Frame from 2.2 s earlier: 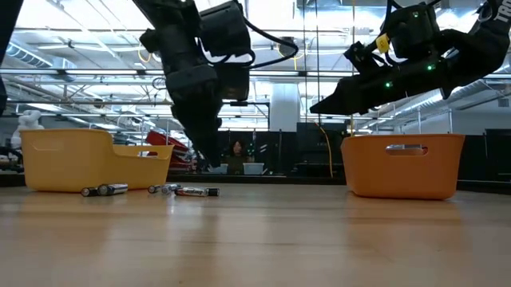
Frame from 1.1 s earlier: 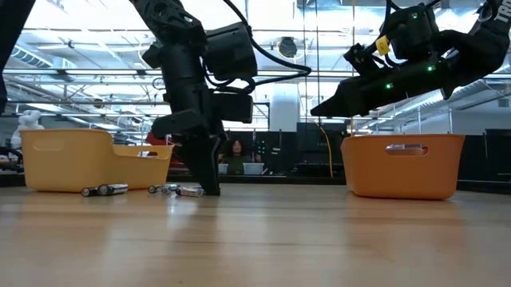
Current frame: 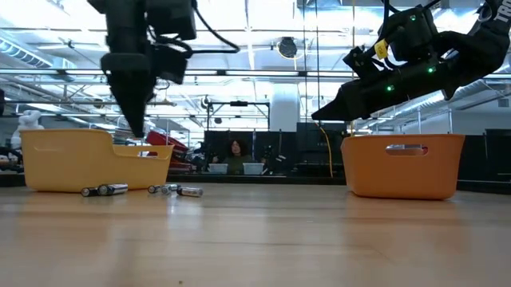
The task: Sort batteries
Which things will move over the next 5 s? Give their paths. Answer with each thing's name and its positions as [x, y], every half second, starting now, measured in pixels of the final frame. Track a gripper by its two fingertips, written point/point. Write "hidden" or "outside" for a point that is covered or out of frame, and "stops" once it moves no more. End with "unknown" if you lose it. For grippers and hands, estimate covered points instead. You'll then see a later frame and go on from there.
black and silver battery: [139, 134] [117, 146] hidden hidden hidden hidden hidden hidden hidden hidden hidden
black and silver battery: [189, 191] [189, 191] [189, 191] [189, 191] [189, 191] [189, 191] [191, 192] [181, 167] [160, 121] hidden hidden
robot's left gripper: [141, 137]/[141, 137] [110, 159]/[111, 159] [105, 169]/[105, 170] [131, 152]/[133, 153] [190, 128]/[189, 126] [198, 160]/[188, 162] [192, 197]/[180, 204] [194, 196]/[192, 197] [171, 121]/[171, 121] [107, 143]/[106, 143] [119, 169]/[119, 169]

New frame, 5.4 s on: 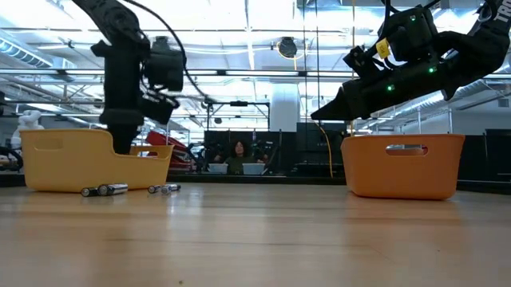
black and silver battery: [168, 189] [168, 189] [168, 189] [168, 189] [168, 189] [168, 189] [169, 189] [168, 190] [157, 195] stops
black and silver battery: [156, 189] [156, 189] [156, 189] [156, 189] [156, 189] [156, 189] [153, 189] [145, 189] stops
robot's left gripper: [122, 170]/[122, 171] [168, 127]/[170, 126] [195, 133]/[196, 129] [173, 172]/[172, 176] [162, 172]/[158, 175] [169, 177]/[173, 179] [178, 190]/[174, 193] [200, 172]/[200, 172] [203, 104]/[203, 103] [144, 174]/[142, 172] [140, 170]/[149, 175]
robot's right gripper: [311, 117]/[315, 117] [311, 117]/[315, 116] [310, 114]/[314, 114] [311, 116]/[314, 116] [310, 114]/[313, 114] [309, 113]/[313, 113] [309, 112]/[313, 112] [309, 112]/[313, 113] [310, 114]/[313, 115] [308, 111]/[311, 113] [310, 105]/[311, 106]

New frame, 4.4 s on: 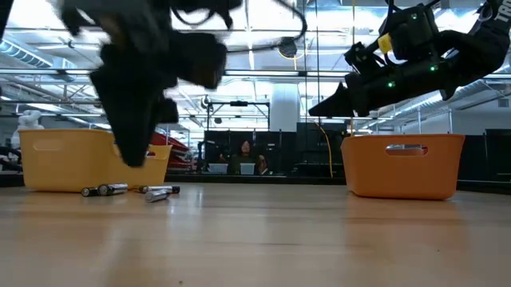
black and silver battery: [164, 190] [164, 190] [164, 190] [165, 190] [160, 183] [142, 166] [125, 149] hidden hidden hidden hidden
robot's left gripper: [137, 167]/[133, 163] [147, 173]/[158, 175] [161, 162]/[145, 173] [162, 177]/[163, 184] [170, 194]/[170, 198] [195, 160]/[195, 161] [139, 135]/[139, 136] [112, 178]/[112, 179] [112, 176]/[113, 180] [131, 138]/[134, 139] [159, 136]/[162, 131]
robot's right gripper: [309, 112]/[312, 114] [309, 105]/[311, 107] [309, 101]/[311, 103] stops

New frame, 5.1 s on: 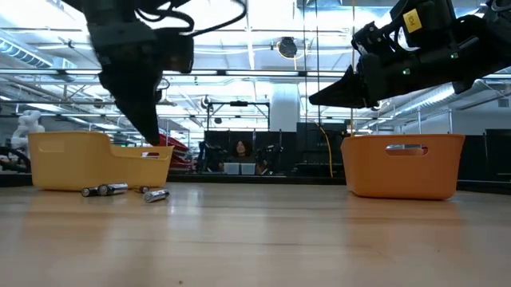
black and silver battery: [157, 195] [157, 195] [157, 195] [164, 195] [165, 181] [159, 144] [120, 116] hidden hidden hidden hidden
robot's left gripper: [158, 144]/[157, 140] [164, 166]/[155, 165] [172, 167]/[140, 172] [176, 197]/[145, 208] [167, 201]/[152, 206] [173, 160]/[171, 161] [128, 118]/[128, 118] [119, 153]/[119, 153] [117, 163]/[118, 163] [119, 163]/[121, 163] [157, 128]/[159, 127]

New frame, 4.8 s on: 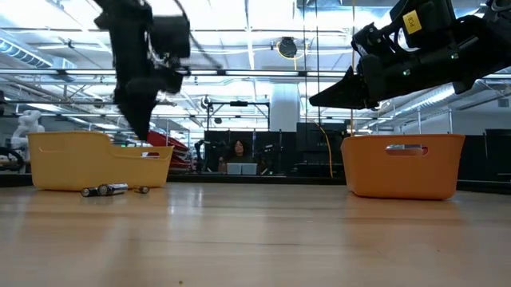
black and silver battery: [141, 189] [141, 189] [141, 189] [142, 189] [144, 189] [146, 190] [148, 190] [148, 190] [189, 195] [231, 200] [259, 206]
robot's left gripper: [140, 144]/[143, 144] [160, 125]/[159, 122] [160, 167]/[148, 172] [154, 186]/[136, 194] [141, 192]/[140, 193] [172, 139]/[172, 139] [171, 151]/[165, 153] [153, 177]/[143, 182] [147, 195]/[146, 196] [162, 165]/[162, 165] [216, 117]/[216, 114]
robot's right gripper: [309, 101]/[311, 103] [309, 100]/[311, 102] [309, 99]/[310, 101] [309, 100]/[310, 102] [309, 100]/[311, 102] [309, 102]/[311, 104] [308, 101]/[310, 103] [309, 103]/[310, 104] [309, 102]/[310, 104] [309, 102]/[310, 104] [326, 105]/[319, 112]

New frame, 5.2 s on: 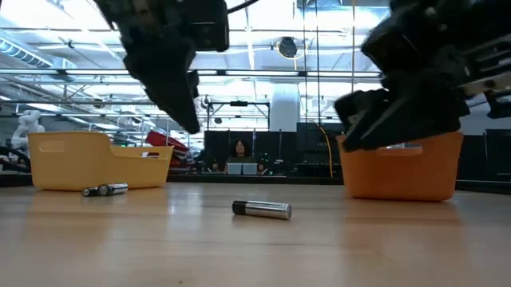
black and silver battery: [262, 210] [232, 218] [203, 225] [187, 229] [174, 177] [147, 99] [126, 101] [122, 128] hidden hidden hidden
orange plastic bin: [400, 167] [376, 165] stops
robot's left gripper: [198, 132]/[196, 128] [216, 119]/[210, 108] [203, 155]/[172, 143] [194, 247]/[143, 283] [170, 239]/[164, 242] [149, 76]/[148, 76] [131, 88]/[132, 88] [113, 135]/[114, 135] [128, 143]/[130, 143] [125, 163]/[130, 164] [158, 135]/[162, 136]
robot's right gripper: [365, 139]/[349, 143] [314, 146]/[305, 145] [299, 110]/[293, 110] [292, 108]/[286, 109] [292, 102]/[287, 103] [298, 63]/[295, 67] [304, 75]/[301, 78] [300, 81]/[297, 84] [296, 104]/[298, 105] [302, 114]/[305, 114] [303, 103]/[304, 103]

